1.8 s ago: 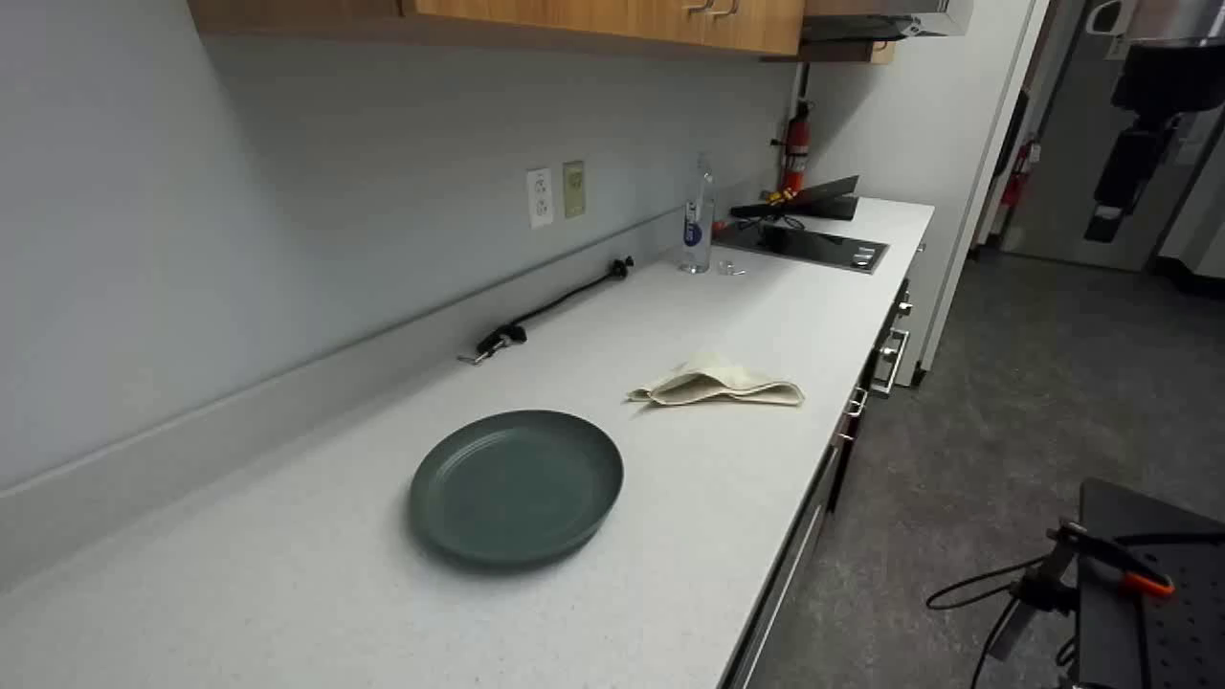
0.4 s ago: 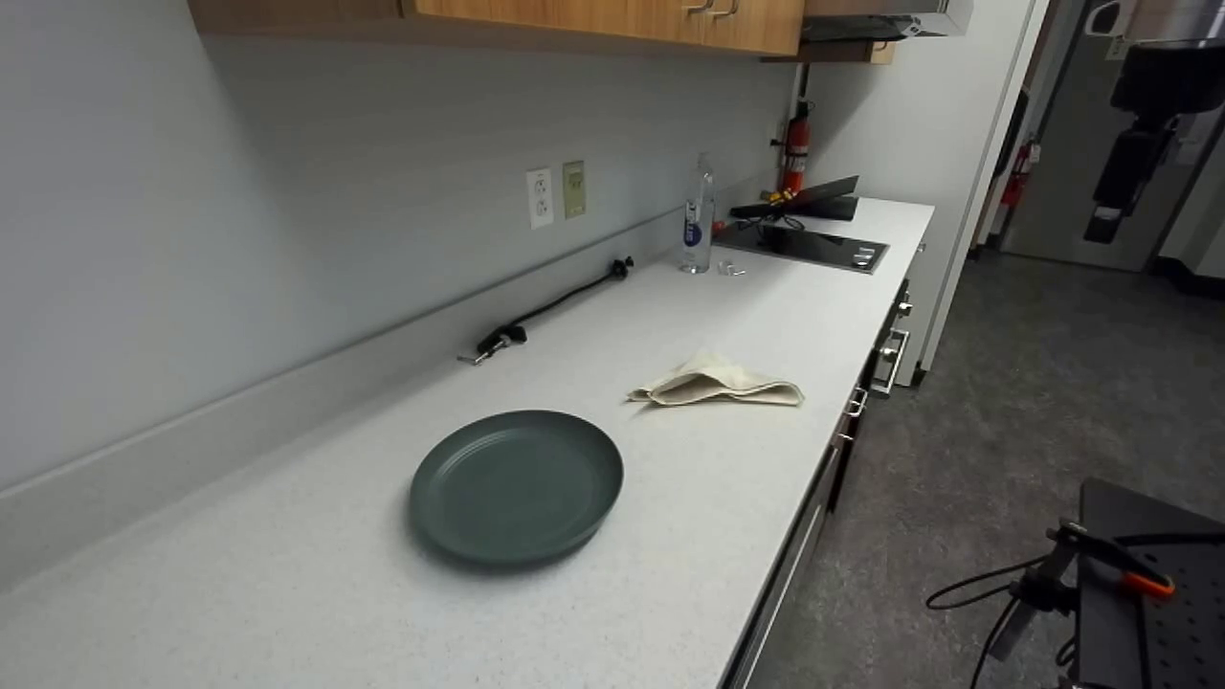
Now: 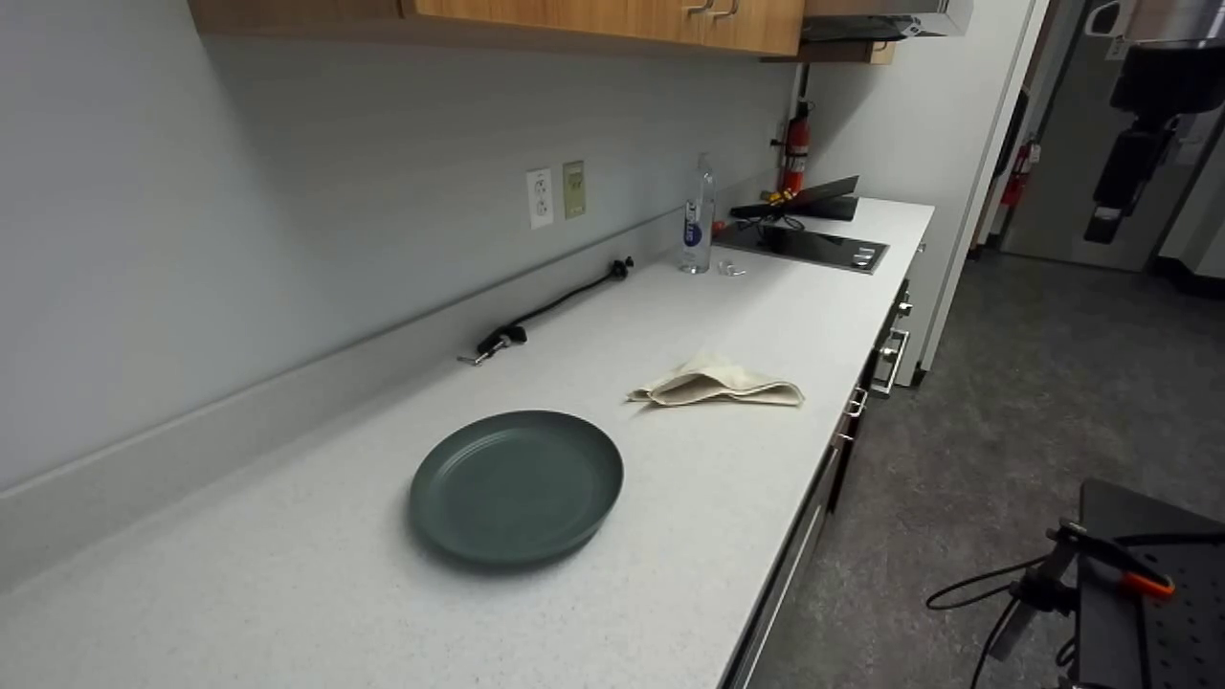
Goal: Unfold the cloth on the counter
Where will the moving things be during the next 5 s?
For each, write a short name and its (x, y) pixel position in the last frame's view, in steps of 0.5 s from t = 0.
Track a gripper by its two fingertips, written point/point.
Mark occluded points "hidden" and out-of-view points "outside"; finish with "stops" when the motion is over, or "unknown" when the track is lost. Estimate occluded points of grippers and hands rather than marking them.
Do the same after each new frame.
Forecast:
gripper: (1120, 210)/(1099, 236) (1120, 210)/(1099, 236) (1120, 210)/(1099, 236) (1120, 211)/(1099, 237) (1091, 217)/(1076, 241) (1022, 221)/(1004, 241) (1017, 225)/(1000, 245) (945, 244)/(933, 271) (834, 243)/(829, 278) (828, 247)/(823, 281) (819, 266)/(809, 300)

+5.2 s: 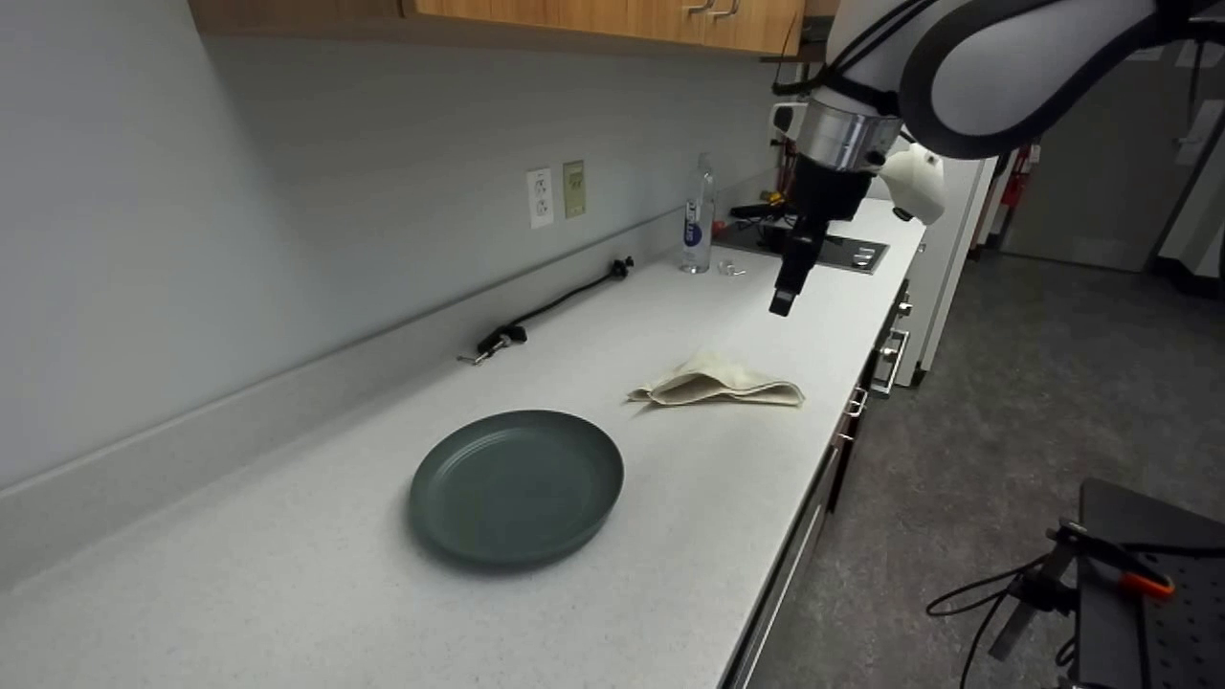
cream cloth: (718, 385) (718, 385) (718, 385) (718, 385) (718, 385) (718, 385) (718, 385) (718, 385) (718, 385) (710, 379) (680, 358)
gripper: (792, 275)/(780, 310) (722, 294)/(718, 336) (709, 319)/(709, 362) (715, 330)/(717, 374) (690, 341)/(697, 389) (674, 348)/(682, 396) (669, 350)/(676, 396) (666, 351)/(672, 394) (663, 364)/(665, 385) (658, 357)/(658, 358) (643, 279)/(643, 280)

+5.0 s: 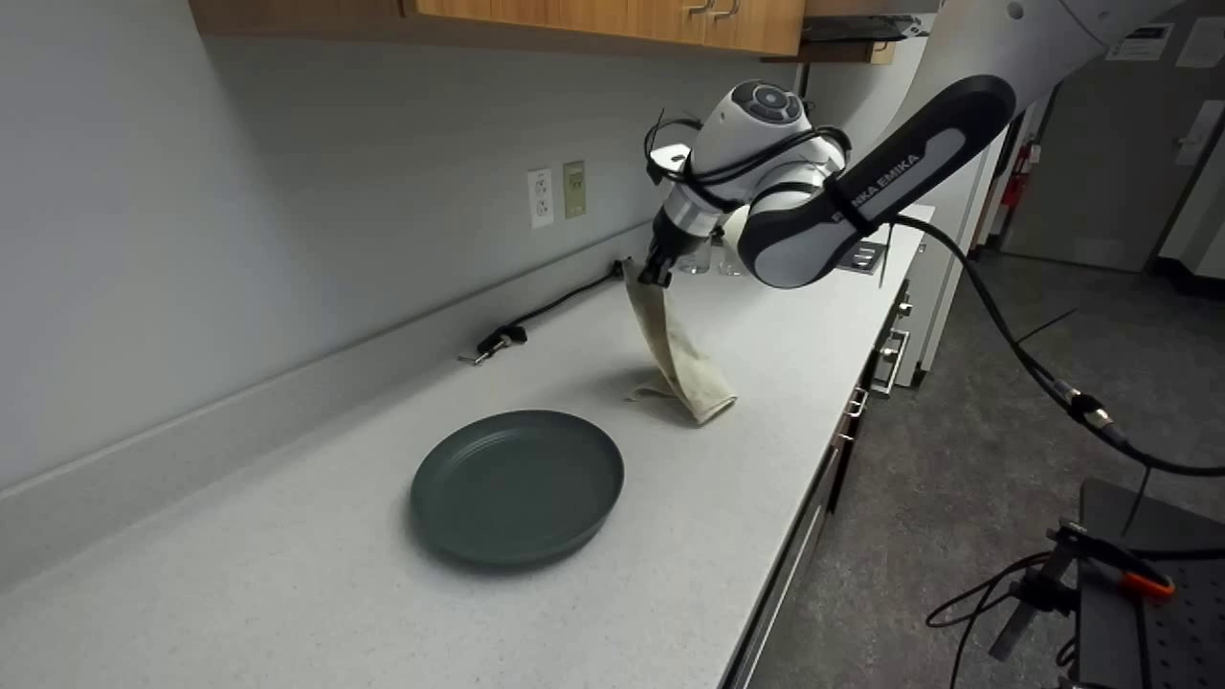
cream cloth: (680, 358) (638, 282) (654, 273) (658, 320) (691, 279) (711, 274) (704, 297) (723, 374) (723, 399) (710, 384) (706, 390)
gripper: (643, 279)/(643, 280) (652, 178)/(652, 179) (652, 192)/(651, 193) (668, 218)/(668, 219) (712, 175)/(712, 175) (732, 158)/(732, 159) (725, 177)/(725, 178) (734, 256)/(734, 257) (720, 331)/(720, 332) (709, 295)/(708, 296) (711, 287)/(700, 303)

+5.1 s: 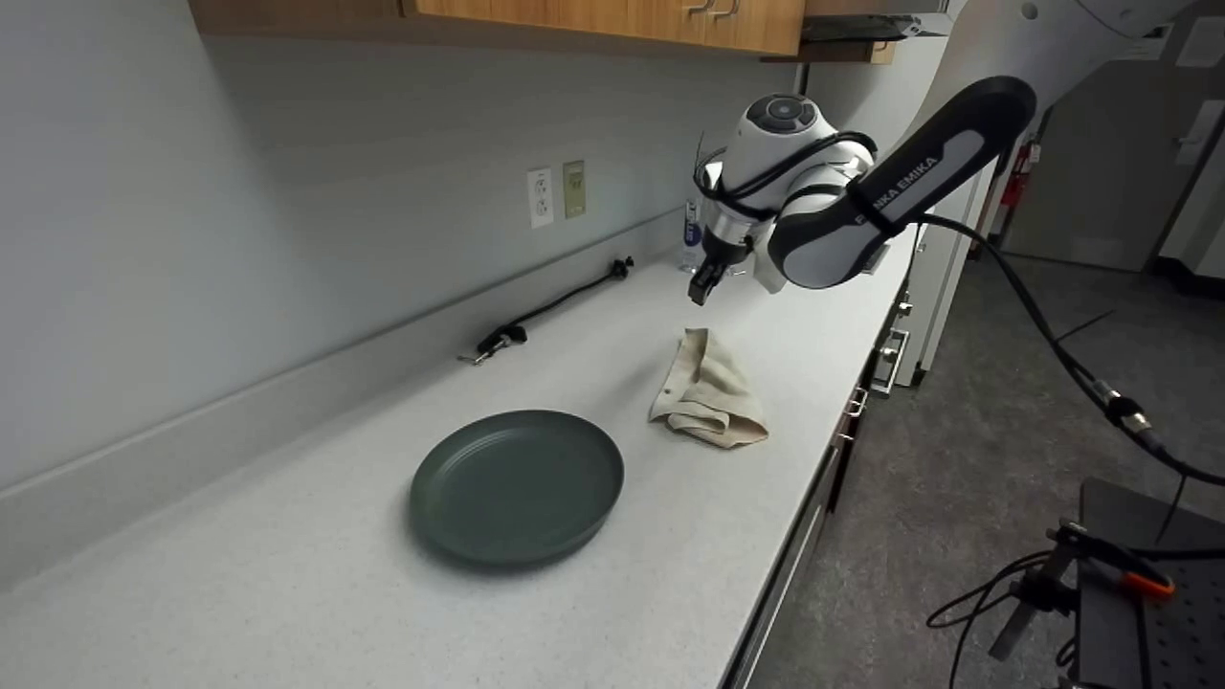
gripper: (713, 279)/(698, 301) (716, 288)/(690, 323) (724, 333)/(702, 371) (742, 352)/(727, 392) (758, 372)/(754, 416) (753, 370)/(758, 419) (741, 366)/(744, 414) (738, 358)/(736, 403) (744, 369)/(742, 415) (744, 379)/(745, 426) (741, 378)/(744, 427)

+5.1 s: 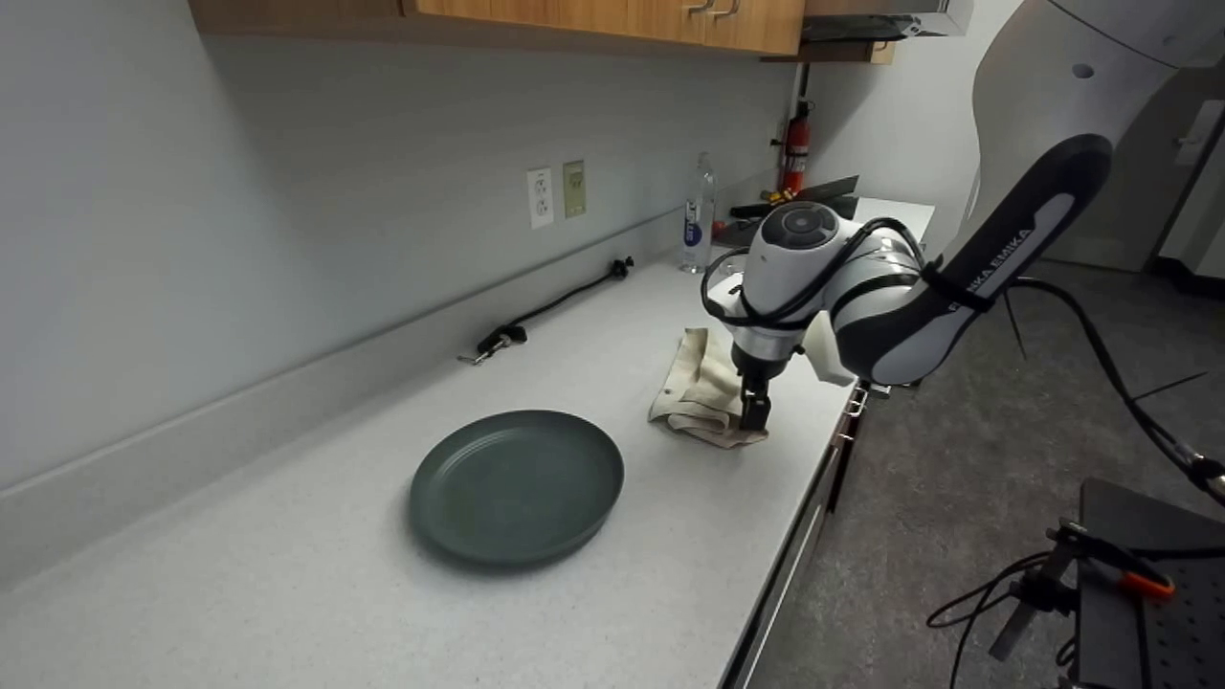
cream cloth: (706, 394) (706, 389) (708, 389) (710, 389) (710, 389) (710, 389) (719, 392) (738, 397) stops
gripper: (743, 377)/(746, 426) (744, 381)/(743, 417) (749, 376)/(746, 411) (750, 361)/(744, 408) (747, 369)/(743, 400) (748, 386)/(747, 389) (783, 403)/(783, 404) (805, 414)/(804, 415) (818, 412)/(796, 426) (831, 374)/(792, 404) (810, 368)/(778, 394)

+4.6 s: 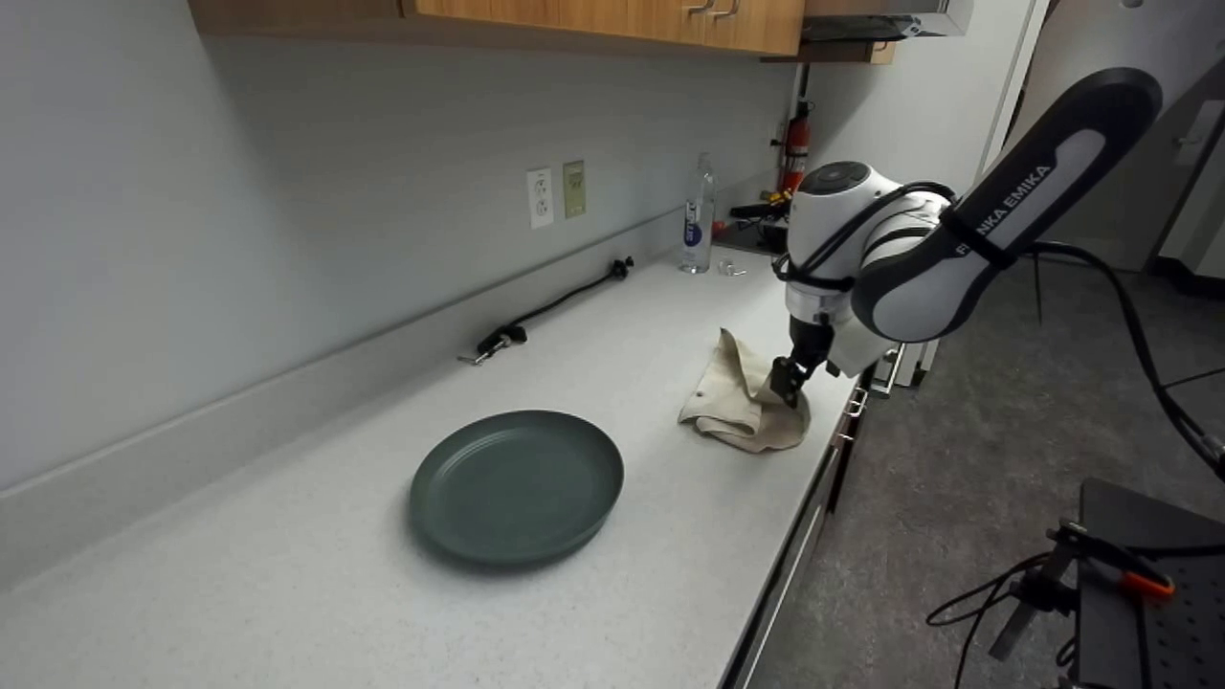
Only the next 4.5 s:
cream cloth: (743, 400) (743, 400) (743, 400) (746, 397) (765, 387) (781, 389) stops
gripper: (830, 373)/(792, 402) (804, 363)/(773, 389) (779, 365)/(768, 374) (788, 363)/(787, 363) (853, 343)/(852, 343) (868, 355)/(856, 367) (853, 328)/(820, 362) (791, 321)/(752, 352) (746, 359)/(731, 371) (733, 384)/(732, 384)

